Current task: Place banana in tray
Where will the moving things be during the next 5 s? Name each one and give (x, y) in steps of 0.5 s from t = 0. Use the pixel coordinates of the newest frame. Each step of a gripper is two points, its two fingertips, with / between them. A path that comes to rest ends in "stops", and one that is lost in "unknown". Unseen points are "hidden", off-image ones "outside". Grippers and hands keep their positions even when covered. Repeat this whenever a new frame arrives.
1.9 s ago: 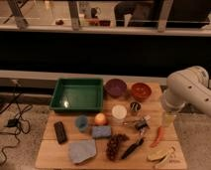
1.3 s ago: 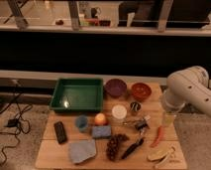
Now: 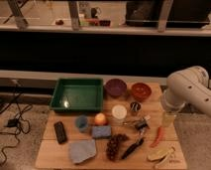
robot's right gripper: (165, 124)/(159, 100) (165, 124)/(159, 100) (165, 124)/(159, 100) (165, 124)/(159, 100) (165, 124)/(159, 100) (165, 126)/(159, 101) (166, 129)/(159, 104) (169, 130)/(161, 105) (175, 132)/(167, 106) (179, 141)/(172, 115) (180, 146)/(173, 121)

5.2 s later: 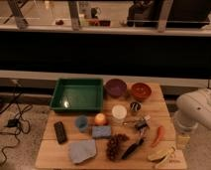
robot's right gripper: (179, 146)/(172, 121) (178, 142)/(169, 118) (174, 143)/(166, 119) (174, 142)/(166, 119) (175, 147)/(167, 123) (179, 161)/(170, 136) (178, 164)/(169, 139) (172, 162)/(163, 137) (172, 163)/(163, 139) (174, 165)/(166, 140) (174, 165)/(166, 141)

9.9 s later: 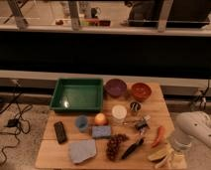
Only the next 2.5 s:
robot's right gripper: (174, 165)/(166, 141) (174, 165)/(166, 141) outside/(181, 150) outside/(206, 168) outside outside/(206, 167)

